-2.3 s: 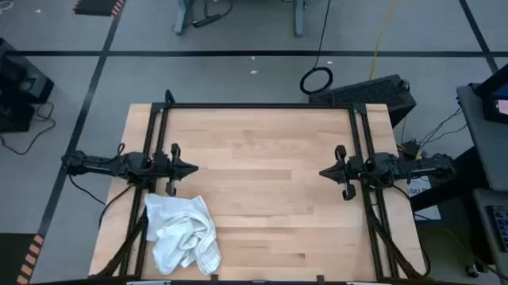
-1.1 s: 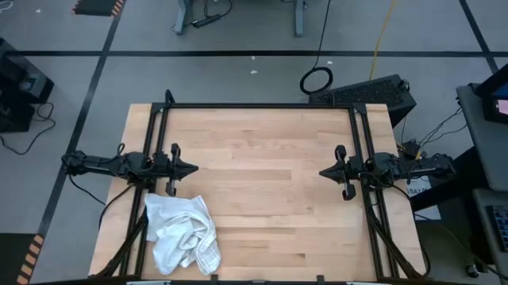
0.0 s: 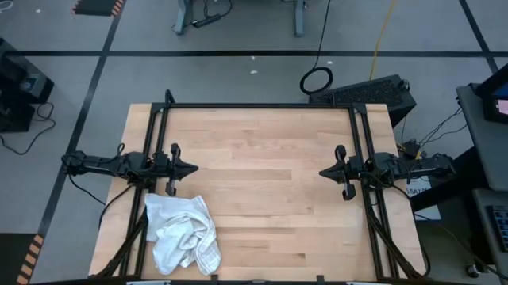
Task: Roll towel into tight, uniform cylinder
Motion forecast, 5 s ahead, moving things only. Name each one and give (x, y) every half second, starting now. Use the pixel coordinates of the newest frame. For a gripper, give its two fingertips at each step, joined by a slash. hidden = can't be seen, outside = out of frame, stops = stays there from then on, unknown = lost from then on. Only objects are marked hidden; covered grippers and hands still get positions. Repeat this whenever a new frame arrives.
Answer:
white towel: (182, 233) (182, 233) (182, 233) (182, 233) (182, 233) (182, 233) (182, 233) (182, 233) (182, 233) (182, 233) (192, 228)
robot's left gripper: (199, 169)/(199, 170) (199, 169)/(199, 170) (199, 169)/(199, 170) (199, 169)/(199, 170) (190, 161)/(190, 161) (174, 143)/(174, 143) (209, 161)/(209, 162) (225, 182)/(225, 183) (203, 207)/(206, 217) (198, 210)/(200, 223) (210, 220)/(210, 220)
robot's right gripper: (319, 173)/(319, 173) (319, 173)/(319, 173) (319, 173)/(319, 173) (319, 173)/(319, 173) (319, 173)/(319, 173) (319, 173)/(319, 173) (326, 162)/(326, 162) (333, 151)/(333, 151) (307, 165)/(307, 165) (296, 175)/(296, 175) (292, 190)/(292, 190)

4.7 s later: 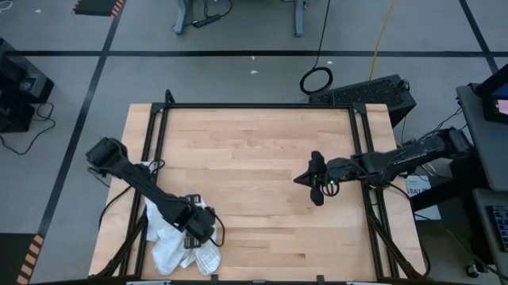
white towel: (182, 233) (199, 224) (235, 201) (249, 187) (253, 180) (254, 177) (255, 179) (261, 181) (270, 182) stops
robot's left gripper: (200, 220)/(200, 228) (221, 209)/(221, 209) (237, 180)/(238, 180) (247, 171)/(248, 172) (245, 159)/(245, 159) (246, 157)/(246, 158) (246, 162)/(246, 163) (246, 178)/(248, 183) (262, 169)/(269, 188) (280, 165)/(287, 183) (280, 169)/(280, 170)
robot's right gripper: (294, 182)/(294, 182) (289, 193)/(289, 193) (275, 195)/(275, 194) (270, 197)/(271, 190) (276, 201)/(279, 190) (273, 194)/(277, 184) (276, 183)/(276, 183) (286, 179)/(286, 179) (301, 165)/(301, 165) (302, 165)/(302, 165) (300, 170)/(300, 169)

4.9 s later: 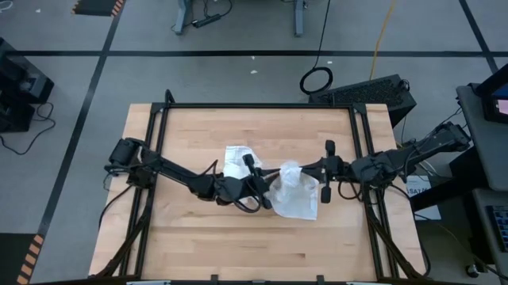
white towel: (273, 183) (268, 181) (263, 181) (263, 181) (266, 181) (270, 180) (271, 177) (270, 176) stops
robot's left gripper: (281, 170)/(282, 172) (270, 166)/(270, 166) (263, 168)/(263, 168) (263, 168)/(263, 169) (259, 166)/(259, 166) (256, 163)/(260, 174) (239, 163)/(243, 180) (278, 172)/(282, 191) (286, 174)/(294, 198) (297, 170)/(304, 188) (279, 155)/(282, 159)
robot's right gripper: (299, 169)/(299, 169) (300, 172)/(301, 170) (296, 191)/(299, 179) (286, 184)/(289, 176) (289, 177)/(289, 176) (301, 163)/(301, 163) (310, 148)/(310, 148) (310, 152)/(310, 151) (307, 158)/(307, 157) stops

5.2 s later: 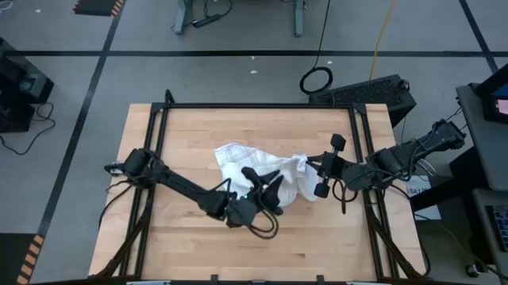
robot's left gripper: (281, 171)/(284, 176) (289, 184)/(297, 198) (294, 171)/(300, 183) (294, 158)/(298, 162) (292, 167)/(292, 167) (299, 178)/(300, 181) (298, 166)/(306, 177) (295, 172)/(295, 172) (284, 178)/(284, 178) (276, 196)/(276, 196) (270, 193)/(270, 193)
robot's right gripper: (303, 160)/(303, 159) (301, 161)/(301, 161) (303, 160)/(303, 159) (303, 160)/(303, 159) (305, 161)/(305, 160) (301, 161)/(301, 160) (300, 159)/(301, 158) (302, 160)/(302, 159) (304, 174)/(305, 171) (310, 207)/(311, 194) (306, 195)/(311, 181)

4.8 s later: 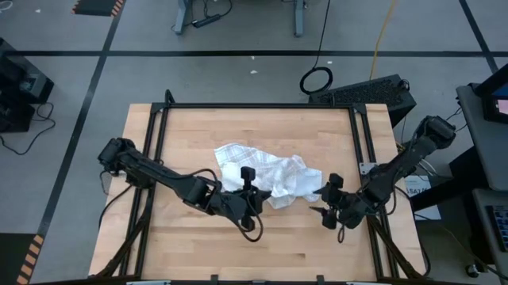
white towel: (268, 177) (268, 177) (266, 177) (264, 177) (265, 173) (269, 150) (272, 126) (273, 121) (270, 143) (266, 165) (263, 164)
robot's left gripper: (272, 194)/(272, 194) (266, 193)/(266, 193) (265, 199)/(265, 199) (264, 197)/(264, 197) (258, 179)/(258, 179) (244, 169)/(244, 169) (209, 121)/(209, 121) (203, 94)/(203, 94) (209, 148)/(209, 148) (213, 134)/(213, 134) (229, 113)/(229, 113)
robot's right gripper: (309, 206)/(312, 192) (310, 179)/(316, 169) (307, 177)/(310, 168) (308, 177)/(308, 177) (308, 174)/(308, 174) (317, 161)/(317, 161) (338, 112)/(338, 112) (366, 70)/(366, 70) (342, 103)/(342, 103) (327, 128)/(327, 127) (311, 128)/(311, 127)

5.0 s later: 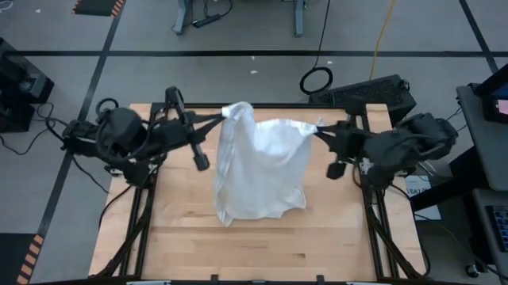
white towel: (263, 164) (264, 165) (262, 184) (266, 181) (269, 173) (280, 153) (289, 171) (293, 177) (289, 163) (278, 151) (277, 154)
robot's left gripper: (229, 113)/(229, 113) (235, 123)/(235, 123) (238, 153)/(238, 153) (233, 171)/(233, 171) (239, 158)/(239, 158) (244, 111)/(244, 111) (258, 185)/(258, 185) (233, 154)/(233, 154) (239, 92)/(239, 92) (232, 114)/(232, 114) (221, 133)/(221, 133)
robot's right gripper: (311, 128)/(311, 127) (316, 128)/(316, 128) (303, 180)/(303, 179) (300, 157)/(300, 157) (303, 139)/(303, 139) (336, 107)/(336, 107) (336, 160)/(336, 159) (364, 132)/(364, 132) (328, 90)/(328, 89) (286, 106)/(286, 106) (278, 111)/(278, 111)

